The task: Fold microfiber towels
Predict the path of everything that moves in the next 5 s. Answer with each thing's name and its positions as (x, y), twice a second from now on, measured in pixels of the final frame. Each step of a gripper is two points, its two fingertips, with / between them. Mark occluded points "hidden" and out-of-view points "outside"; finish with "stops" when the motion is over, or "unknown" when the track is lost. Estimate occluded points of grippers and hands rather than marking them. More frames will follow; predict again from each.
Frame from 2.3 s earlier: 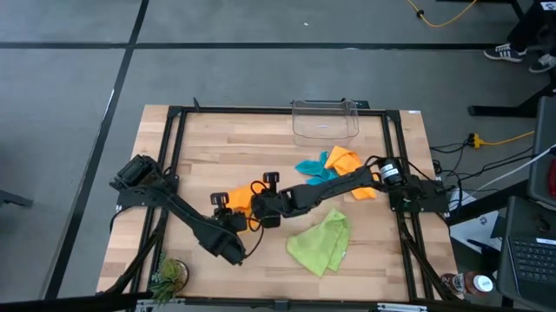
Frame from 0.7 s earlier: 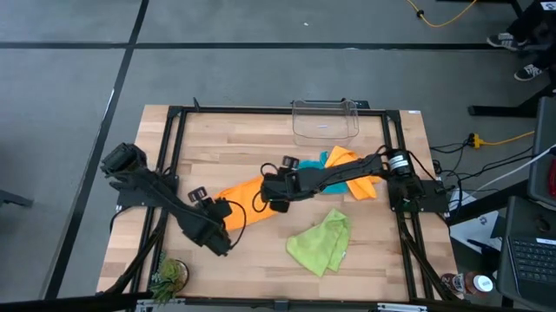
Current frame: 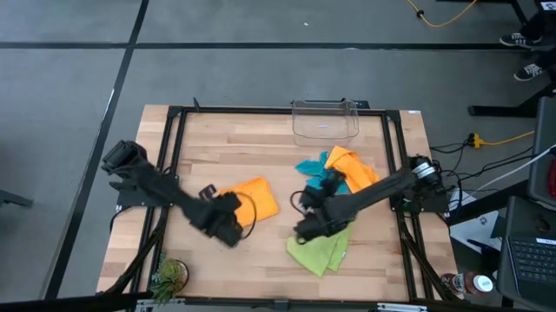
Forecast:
orange microfiber towel: (248, 203) (248, 203) (248, 204) (248, 204) (249, 201) (253, 196) (254, 193) stops
robot's left gripper: (228, 203)/(232, 209) (245, 208)/(246, 214) (236, 183)/(237, 186) (243, 202)/(243, 205) (252, 206)/(252, 208) (250, 190)/(250, 190) (252, 185)/(252, 185) (256, 186)/(256, 186) (254, 182)/(258, 186) (238, 178)/(243, 186) (245, 196)/(249, 202)
robot's right gripper: (319, 189)/(323, 181) (336, 218)/(336, 209) (302, 234)/(300, 224) (303, 233)/(300, 223) (303, 233)/(300, 224) (303, 233)/(301, 224) (303, 233)/(301, 224) (303, 233)/(301, 224) (303, 233)/(301, 224) (285, 223)/(285, 214) (261, 194)/(263, 186)

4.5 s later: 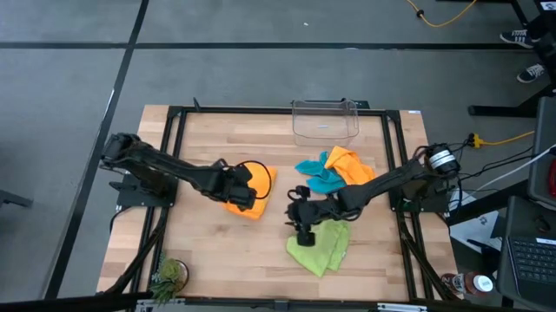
robot's left gripper: (238, 178)/(243, 186) (245, 196)/(249, 202) (236, 202)/(240, 209) (242, 184)/(246, 191) (241, 166)/(245, 173) (233, 153)/(237, 159) (234, 169)/(238, 175) (227, 168)/(231, 174) (230, 174)/(234, 181) (229, 190)/(232, 197) (226, 210)/(230, 216)
robot's right gripper: (285, 223)/(285, 214) (261, 194)/(263, 186) (258, 191)/(261, 183) (254, 200)/(256, 192) (254, 204)/(256, 196) (254, 205)/(257, 197) (252, 204)/(254, 195) (254, 203)/(257, 195) (253, 204)/(255, 195) (257, 226)/(258, 216) (262, 235)/(263, 226)

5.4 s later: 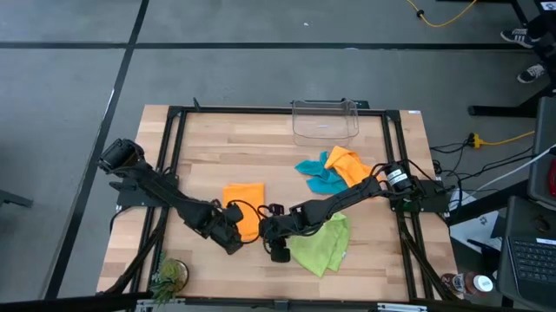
orange microfiber towel: (243, 211) (243, 211) (243, 211) (242, 213) (241, 214) (242, 221) (249, 245) (253, 249) stops
robot's left gripper: (234, 225)/(237, 230) (232, 227)/(234, 236) (229, 227)/(230, 242) (229, 228)/(229, 243) (229, 237)/(229, 243) (232, 248)/(232, 248) (242, 270)/(242, 270) (244, 270)/(244, 270) (247, 278)/(249, 287) (253, 274)/(255, 287) (251, 274)/(253, 284)
robot's right gripper: (264, 243)/(264, 234) (264, 245)/(263, 235) (259, 246)/(256, 230) (261, 248)/(258, 232) (263, 244)/(261, 234) (263, 240)/(263, 239) (273, 266)/(273, 265) (273, 261)/(273, 260) (273, 261)/(273, 261) (274, 262)/(274, 261) (283, 261)/(283, 261)

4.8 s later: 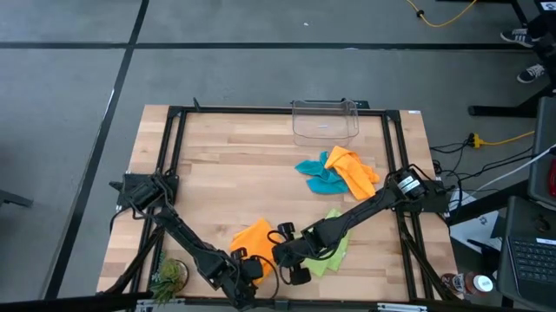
orange microfiber towel: (255, 248) (257, 248) (259, 246) (259, 246) (260, 245) (258, 243) (256, 240) (255, 237) (256, 247) (254, 245) (250, 238)
robot's left gripper: (252, 273)/(254, 286) (250, 271)/(251, 281) (249, 262)/(250, 272) (248, 265)/(248, 265) (249, 265)/(249, 265) (249, 266)/(249, 266) (249, 267)/(249, 267) (246, 262)/(246, 262) (249, 271)/(249, 271) (236, 263)/(236, 263) (233, 248)/(233, 248)
robot's right gripper: (280, 259)/(280, 259) (286, 267)/(285, 266) (283, 268)/(283, 267) (283, 269)/(282, 267) (287, 277)/(282, 266) (283, 268)/(279, 256) (280, 262)/(280, 261) (271, 256)/(271, 256) (274, 264)/(274, 263) (271, 255)/(271, 255) (266, 240)/(266, 239)

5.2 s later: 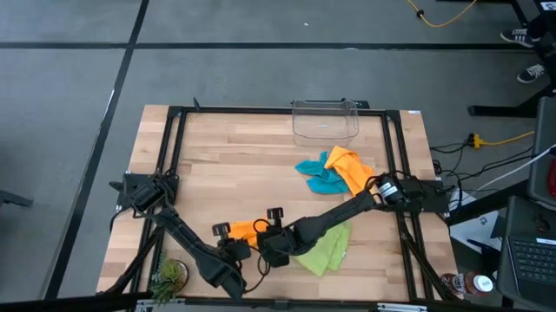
orange microfiber towel: (248, 236) (248, 233) (247, 231) (248, 231) (248, 229) (249, 226) (250, 224) (251, 222) (251, 222) stops
robot's left gripper: (233, 244)/(233, 244) (231, 234)/(233, 240) (225, 226)/(228, 234) (225, 227)/(228, 234) (235, 224)/(239, 231) (235, 217)/(240, 223) (232, 217)/(236, 224) (224, 229)/(229, 235) stops
robot's right gripper: (266, 235)/(266, 234) (265, 232)/(265, 223) (265, 224)/(265, 214) (266, 223)/(266, 214) (258, 228)/(258, 218) (262, 213)/(265, 204) (262, 212)/(264, 202) (261, 240)/(260, 230) (256, 243)/(254, 227) (256, 235)/(253, 218) (255, 221)/(255, 218)

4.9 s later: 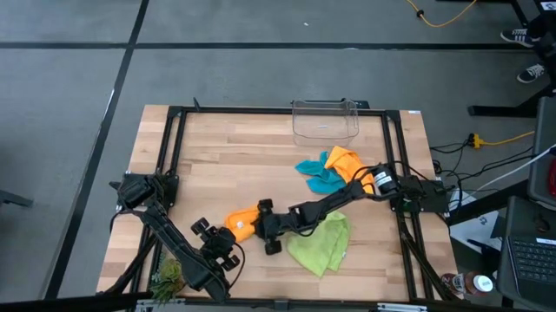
orange microfiber towel: (248, 221) (256, 203) (264, 185) (287, 153) (314, 117) (321, 114) (321, 119) (322, 127) stops
robot's right gripper: (255, 227)/(255, 220) (255, 214)/(255, 213) (263, 190)/(263, 188) (311, 146)/(312, 145) (322, 116)/(323, 115) (322, 114)/(323, 113) (322, 118)/(323, 117) (323, 132)/(326, 125) (320, 129)/(323, 122) (317, 122)/(321, 115) (338, 152)/(341, 146)

